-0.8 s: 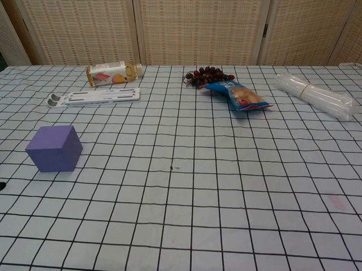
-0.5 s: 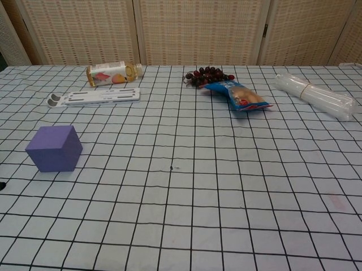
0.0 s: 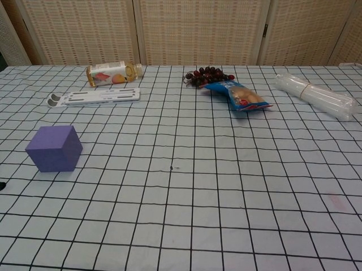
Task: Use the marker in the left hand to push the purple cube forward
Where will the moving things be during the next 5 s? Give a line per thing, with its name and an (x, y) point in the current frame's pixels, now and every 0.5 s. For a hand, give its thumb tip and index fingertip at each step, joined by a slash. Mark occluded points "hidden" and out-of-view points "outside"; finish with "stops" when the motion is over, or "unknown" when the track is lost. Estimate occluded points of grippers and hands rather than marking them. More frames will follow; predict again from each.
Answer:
purple cube: (55, 148) (55, 148) (55, 148) (55, 148) (55, 148) (55, 148) (55, 148) (65, 147) (89, 145) (115, 142) (139, 138)
green marker with black cap: (2, 186) (2, 186) (2, 186) (1, 186) (0, 173) (2, 150) (5, 144) (13, 144) (38, 143) (67, 141) (95, 139)
left robot hand: outside outside outside outside outside outside (0, 152)/(3, 142) (9, 149)/(14, 139) (34, 147)/(42, 138) (62, 146)/(69, 137) (88, 142)/(95, 134)

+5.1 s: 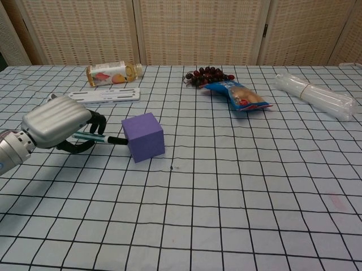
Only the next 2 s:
purple cube: (144, 137) (159, 130) (171, 124) (175, 122) (176, 121)
green marker with black cap: (100, 138) (121, 134) (139, 129) (147, 127) (116, 129)
left robot hand: (93, 142)/(100, 134) (114, 137)/(121, 130) (132, 133)/(139, 125) (140, 131)/(147, 123) (109, 133)/(116, 125)

